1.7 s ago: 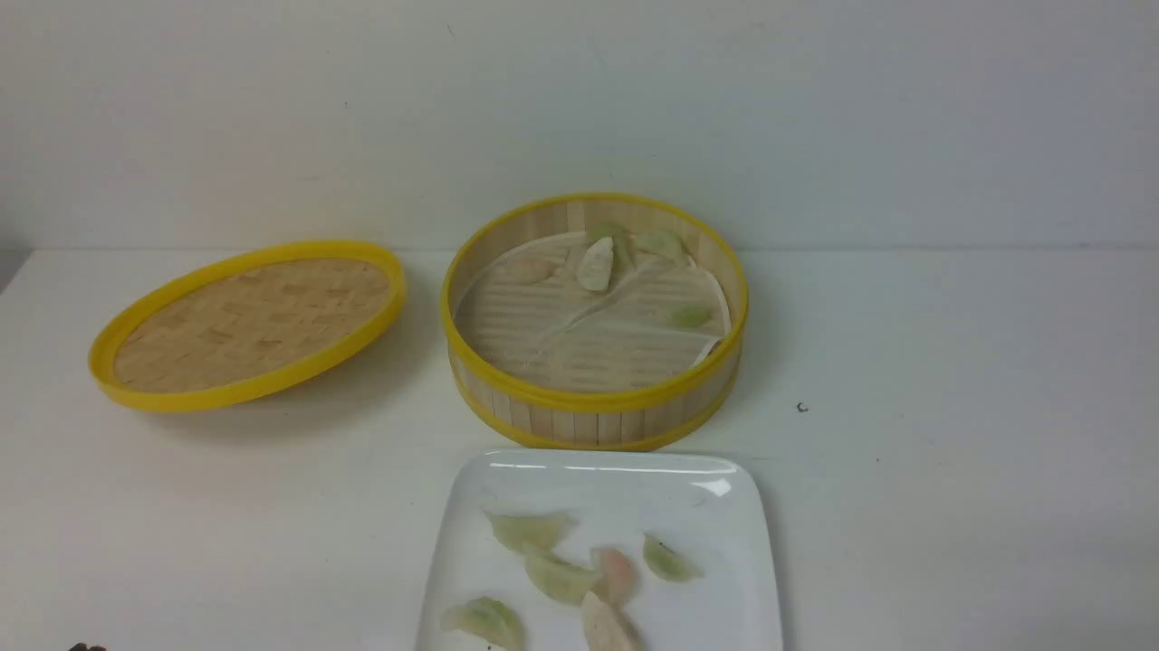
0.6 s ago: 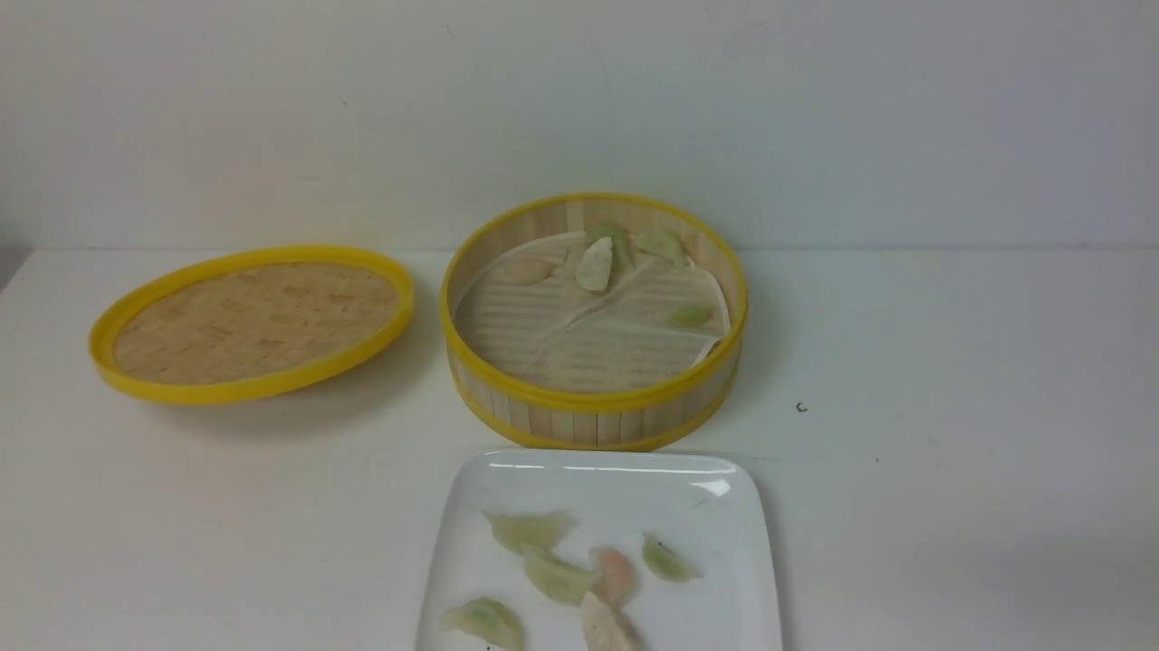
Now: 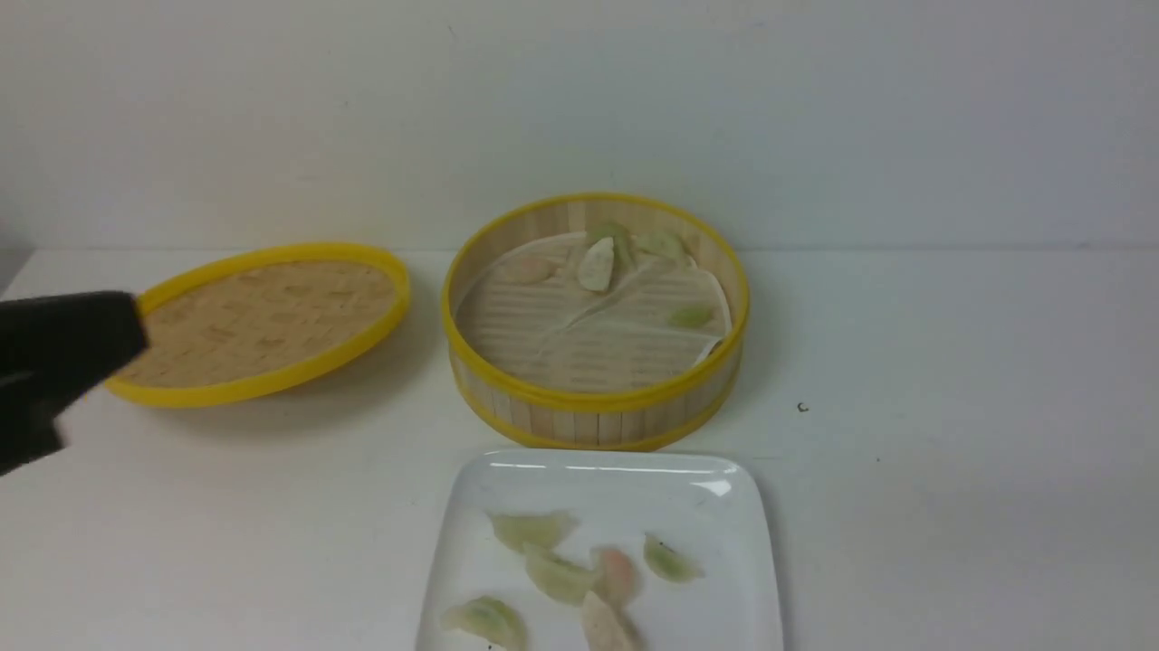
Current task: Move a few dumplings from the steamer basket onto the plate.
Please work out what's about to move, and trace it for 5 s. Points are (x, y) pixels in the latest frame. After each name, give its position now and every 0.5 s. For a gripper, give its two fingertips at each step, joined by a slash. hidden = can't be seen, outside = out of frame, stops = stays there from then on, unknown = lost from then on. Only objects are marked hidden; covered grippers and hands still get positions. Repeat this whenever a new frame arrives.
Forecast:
white dumpling: (596, 264) (596, 264) (596, 264) (596, 264) hidden hidden hidden (561, 617) stops
robot's left gripper: (116, 322)/(116, 322) (442, 254)/(442, 254) (573, 253)/(573, 253) (580, 252)/(614, 277) (563, 267)/(590, 284) (576, 117)/(606, 129) (477, 411)/(512, 425) (531, 592)/(561, 618) (483, 532)/(524, 564) (317, 543)/(317, 543) outside
robot's right gripper: outside outside outside outside outside outside outside outside outside (893, 317)/(894, 317) (692, 259)/(716, 245)

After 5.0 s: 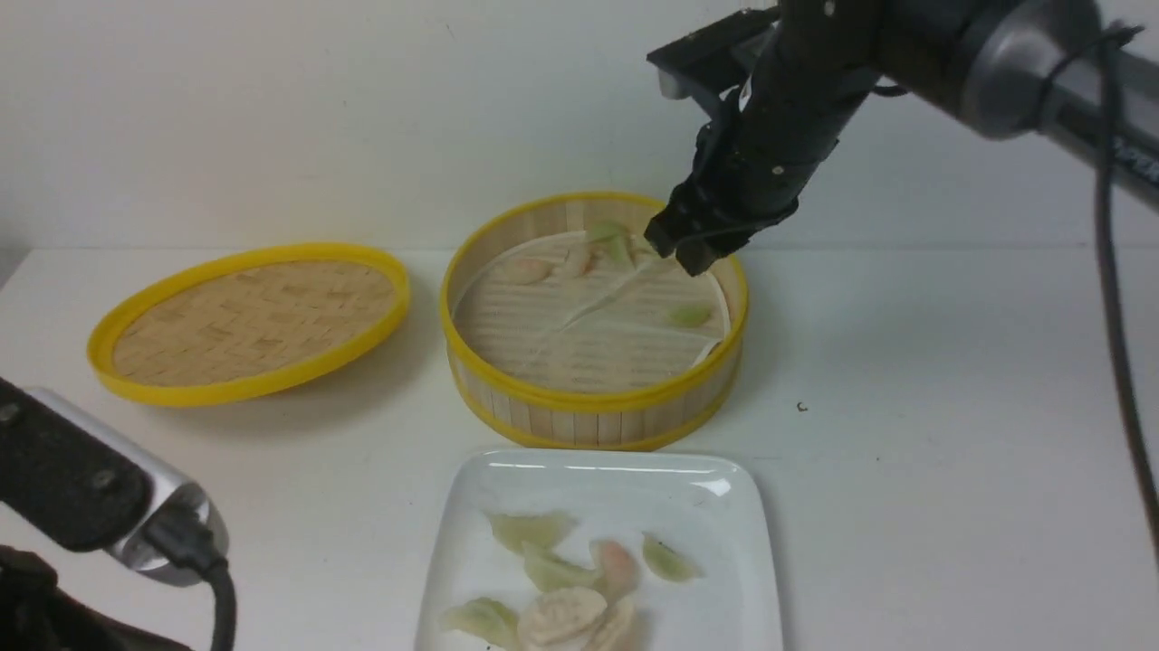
green dumpling: (690, 315) hidden hidden hidden (618, 530) stops
robot's left gripper: outside outside outside outside outside outside (150, 602)/(150, 602) (186, 525)/(186, 525) (70, 592)/(70, 592) (45, 577)/(45, 577) outside
robot's right gripper: (692, 259)/(716, 245) (661, 310)/(695, 281) (677, 301)/(690, 291) (604, 170)/(625, 161) (607, 517)/(633, 497) (636, 387)/(671, 367) outside outside outside outside outside

